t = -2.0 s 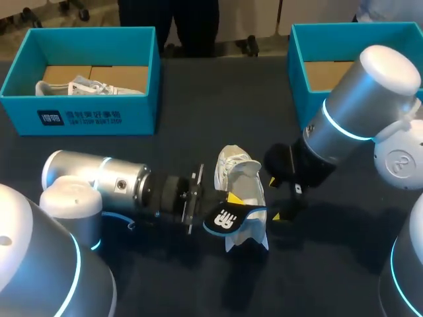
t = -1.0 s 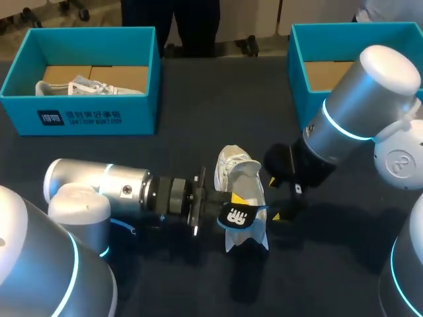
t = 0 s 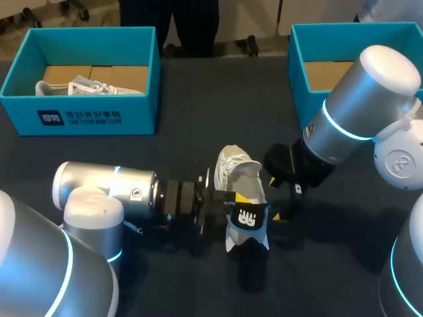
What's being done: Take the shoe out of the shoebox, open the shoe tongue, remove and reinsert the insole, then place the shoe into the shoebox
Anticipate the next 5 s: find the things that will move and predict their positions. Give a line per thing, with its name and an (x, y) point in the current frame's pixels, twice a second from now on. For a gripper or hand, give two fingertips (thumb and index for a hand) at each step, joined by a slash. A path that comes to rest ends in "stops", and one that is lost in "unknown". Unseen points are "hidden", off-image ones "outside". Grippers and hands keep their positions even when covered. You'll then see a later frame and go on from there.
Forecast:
black insole with blue edge: (249, 214) (250, 212) (250, 209) (251, 209) (250, 209) (250, 208) (249, 207) (249, 205) (248, 202) (247, 199) (246, 197)

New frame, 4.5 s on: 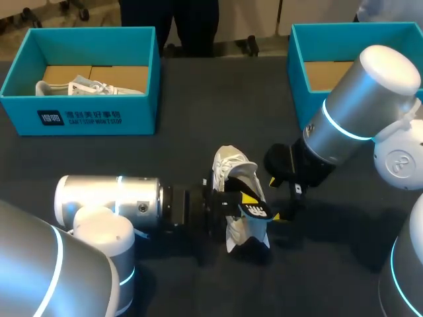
black insole with blue edge: (247, 199) (246, 197) (245, 195) (244, 193) (244, 193) (243, 192) stops
robot's left gripper: (257, 203)/(257, 207) (254, 200)/(254, 202) (260, 193)/(259, 205) (257, 201)/(257, 203) (255, 198)/(255, 200) (255, 190)/(253, 207) (251, 201)/(250, 203) (256, 197)/(254, 205) (251, 196)/(249, 205) (251, 199)/(251, 201) (255, 193)/(252, 205)

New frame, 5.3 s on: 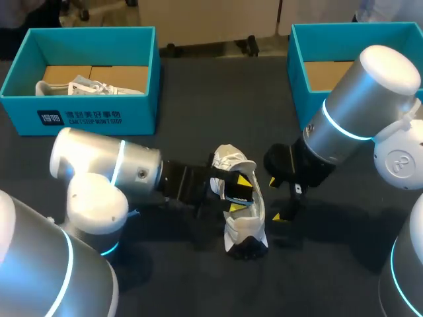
clear water bottle: hidden hidden hidden hidden hidden hidden (201, 14) (224, 34) (224, 41) (219, 43) hidden
hand on the left: outside outside outside outside outside outside (191, 2)/(184, 8) (223, 3)/(217, 9) (230, 8)/(224, 17) (227, 12)/(222, 22) (231, 20)/(228, 30)
hand on the right: outside outside outside outside outside outside (208, 5)/(199, 16) (227, 12)/(214, 30) (228, 19)/(215, 38) (224, 24)/(212, 40) (227, 25)/(218, 43)
robot's left gripper: (250, 187)/(245, 205) (248, 200)/(247, 202) (253, 202)/(253, 204) (251, 195)/(247, 206) (248, 195)/(240, 208) (243, 197)/(233, 209) (233, 189)/(220, 202) (224, 185)/(209, 196) (208, 177)/(203, 179) (208, 174)/(207, 174) (214, 179)/(214, 179)
robot's right gripper: (277, 219)/(274, 189) (277, 219)/(274, 189) (277, 219)/(274, 189) (277, 219)/(274, 189) (277, 219)/(274, 189) (294, 211)/(289, 180) (328, 200)/(319, 169) (348, 194)/(339, 163) (353, 194)/(343, 163) (373, 189)/(365, 159) (394, 188)/(384, 156)

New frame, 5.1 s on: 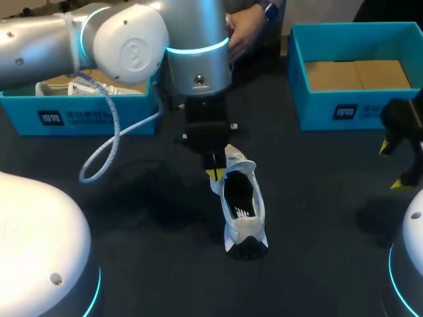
hand on the left: (232, 21)/(229, 32) outside outside (229, 16)/(227, 34) (228, 17)/(226, 35) (228, 18)/(226, 37) (228, 18)/(225, 38) (228, 17)/(226, 36) (230, 18)/(226, 34) (233, 22)/(226, 34) (247, 26)/(241, 36)
hand on the right: (228, 25)/(220, 43) outside outside (231, 22)/(223, 43) (231, 22)/(222, 45) (231, 23)/(221, 49) (231, 23)/(222, 50) (231, 22)/(221, 49) (231, 22)/(221, 49) (231, 23)/(221, 48) (240, 26)/(231, 48)
robot's left gripper: (217, 179)/(217, 179) (225, 187)/(224, 187) (229, 195)/(229, 195) (226, 204)/(226, 204) (225, 209)/(225, 209) (236, 221)/(235, 221) (237, 219)/(237, 219) (238, 224)/(238, 224) (243, 225)/(243, 225) (246, 221)/(245, 221) (241, 205)/(241, 205)

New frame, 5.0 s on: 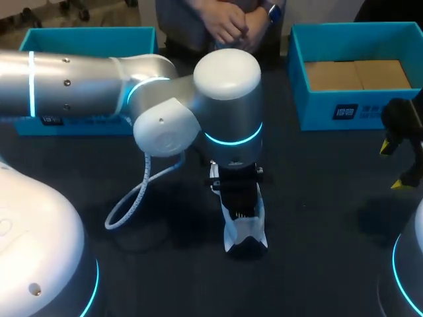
hand on the left: (247, 26)/(241, 36) (239, 25)/(237, 35) (241, 26)/(239, 35) (239, 19)/(236, 30) (239, 22)/(237, 32) (229, 11)/(224, 19) outside outside outside outside outside
hand on the right: (240, 26)/(231, 48) (238, 28)/(229, 49) (241, 27)/(232, 48) (240, 25)/(231, 46) (241, 25)/(232, 46) (241, 11)/(234, 24) outside outside outside outside outside
robot's left gripper: (241, 205)/(241, 205) (250, 201)/(234, 202) (257, 196)/(222, 200) (257, 192)/(220, 195) (256, 198)/(219, 201) (252, 184)/(217, 189) (247, 163)/(222, 169) (236, 173)/(229, 175) (245, 188)/(237, 189) (251, 184)/(240, 186) (251, 173)/(222, 186)

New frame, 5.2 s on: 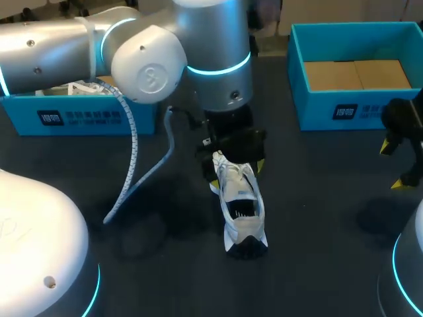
white sneaker: (239, 200) (239, 200) (239, 200) (239, 200) (239, 200) (239, 200) (239, 200) (237, 192) (226, 157) (215, 122) (194, 82)
robot's left gripper: (254, 170)/(219, 185) (251, 177)/(226, 200) (252, 182)/(243, 211) (243, 195)/(250, 226) (242, 208)/(249, 239) (250, 219)/(257, 251) (247, 227)/(253, 249) (249, 235)/(250, 241) (246, 211)/(248, 216) (228, 163)/(229, 168) (198, 110)/(198, 114)

